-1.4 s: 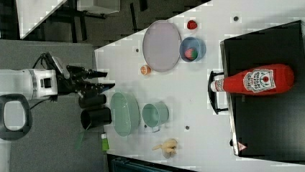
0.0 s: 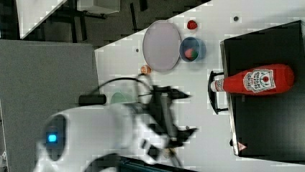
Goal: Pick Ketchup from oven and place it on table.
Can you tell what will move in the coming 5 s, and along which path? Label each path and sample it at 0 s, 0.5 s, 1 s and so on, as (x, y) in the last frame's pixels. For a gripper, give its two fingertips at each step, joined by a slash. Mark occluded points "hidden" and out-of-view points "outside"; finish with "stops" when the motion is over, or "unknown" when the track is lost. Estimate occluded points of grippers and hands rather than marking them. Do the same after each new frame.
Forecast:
red plush ketchup bottle: (257, 80) (257, 80) (257, 80) (258, 81) (258, 83) (228, 86) (171, 79) (115, 84) (139, 90) (163, 95) (187, 103)
black two-finger robot gripper: (190, 96)/(197, 129) (218, 84)/(223, 117) (246, 71)/(249, 105) (258, 67)/(259, 99) (258, 69)/(257, 97) (228, 70)/(229, 98) (168, 63)/(177, 90) (111, 71)/(126, 91) (136, 79)/(148, 95) (161, 86)/(170, 99) (181, 95)/(189, 110)

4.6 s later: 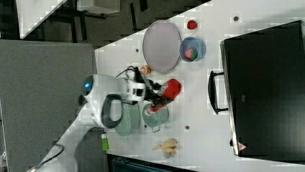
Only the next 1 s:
red plush ketchup bottle: (165, 95) (187, 103) (186, 105)
black two-finger robot gripper: (164, 87)/(173, 99) (178, 93)/(186, 109) (149, 81)/(159, 98)

